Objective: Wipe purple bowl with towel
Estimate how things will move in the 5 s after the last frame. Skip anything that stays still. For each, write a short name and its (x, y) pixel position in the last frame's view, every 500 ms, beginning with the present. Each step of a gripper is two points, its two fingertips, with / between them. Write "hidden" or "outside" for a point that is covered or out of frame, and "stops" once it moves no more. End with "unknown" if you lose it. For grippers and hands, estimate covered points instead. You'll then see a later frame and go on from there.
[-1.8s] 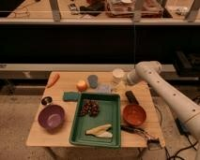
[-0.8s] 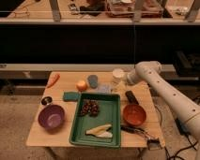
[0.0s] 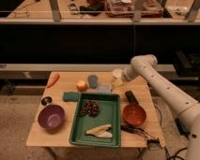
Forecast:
gray-blue towel: (103, 89) (103, 89) (103, 89) (103, 89) (103, 89) (103, 89) (103, 89) (101, 89) (101, 87) (102, 84) (94, 85)
robot's right gripper: (126, 77)/(113, 87) (119, 73)/(106, 83) (115, 80)/(102, 89) (110, 82)/(98, 91) (110, 84)/(96, 91) (112, 84)/(98, 89) (111, 85)/(97, 90) (106, 87)/(99, 90) (101, 87)/(100, 88) (103, 79)/(103, 79) (100, 76)/(99, 77)

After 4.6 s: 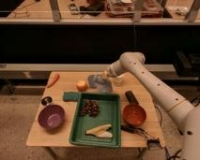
gray-blue towel: (102, 83) (93, 85) (82, 88) (74, 92) (70, 93) (65, 94) (52, 100) (53, 104) (54, 109) (52, 114) (50, 117)
robot's right gripper: (104, 77)/(103, 77) (97, 77)/(97, 78) (84, 80)/(83, 80) (72, 84)/(72, 85) (72, 84)/(71, 85) (65, 84)/(65, 85) (45, 92)/(45, 93) (49, 96)/(49, 98) (52, 103)/(52, 104) (47, 110)/(48, 111) (45, 111)/(46, 112)

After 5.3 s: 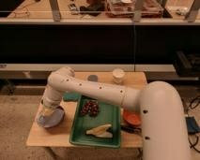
gray-blue towel: (50, 118) (51, 120) (52, 121) (54, 117) (56, 112) (50, 112) (50, 118) (52, 121) (55, 120) (54, 117) (53, 114)
robot's right gripper: (45, 112)/(45, 114) (47, 118)/(48, 119) (51, 116)/(51, 117) (56, 115)/(56, 116) (56, 106)/(56, 107) (48, 106)/(48, 107) (47, 113)/(47, 114) (52, 117)/(52, 118) (58, 116)/(58, 117) (59, 112)/(59, 113) (52, 108)/(52, 109)

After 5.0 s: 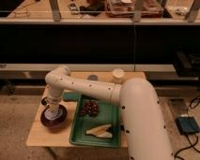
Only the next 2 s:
gray-blue towel: (53, 114) (53, 118) (54, 120) (57, 120) (60, 115)
robot's right gripper: (52, 108)/(52, 109) (47, 112)/(47, 113) (52, 115)/(52, 117) (58, 116)/(58, 117) (61, 109)/(61, 110)

